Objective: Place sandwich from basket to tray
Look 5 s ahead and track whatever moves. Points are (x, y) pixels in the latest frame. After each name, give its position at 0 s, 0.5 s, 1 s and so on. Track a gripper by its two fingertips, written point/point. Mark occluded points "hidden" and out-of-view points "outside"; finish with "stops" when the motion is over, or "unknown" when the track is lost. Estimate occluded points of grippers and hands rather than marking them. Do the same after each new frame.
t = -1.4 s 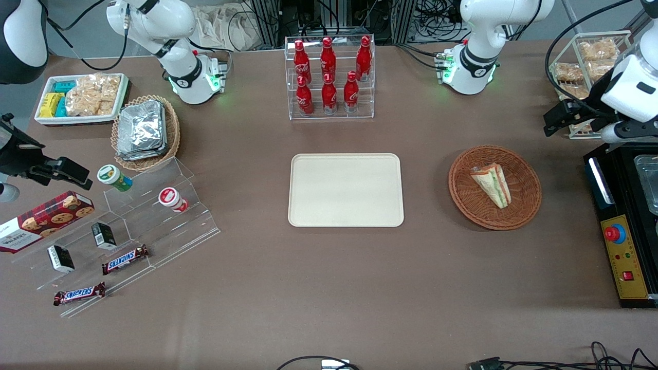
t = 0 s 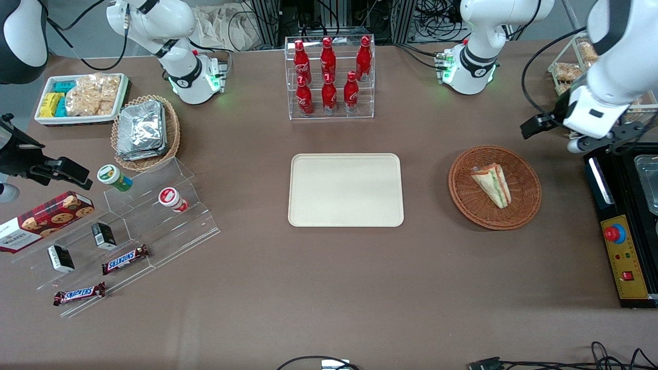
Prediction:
triangular sandwich: (493, 184) (493, 184) (493, 184) (493, 184) (494, 182) (496, 160) (498, 138) (479, 136) (430, 162) (384, 186) (382, 191)
gripper: (526, 135)/(561, 124) (501, 159)/(526, 145) (490, 182)/(511, 168) (487, 185)/(502, 175) (490, 183)/(497, 178) (515, 149)/(520, 147) (554, 109)/(561, 106) (454, 125)/(461, 122) (392, 152)/(399, 150) (382, 176)/(387, 175) (378, 187)/(383, 187)

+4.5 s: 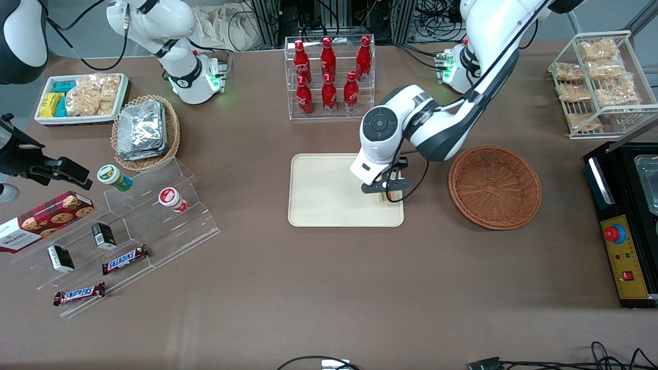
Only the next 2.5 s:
gripper: (381, 175)/(387, 174) (378, 187)/(383, 187) (374, 187)/(388, 187) (375, 187)/(404, 185) (397, 161)/(431, 155) (505, 148)/(547, 142)

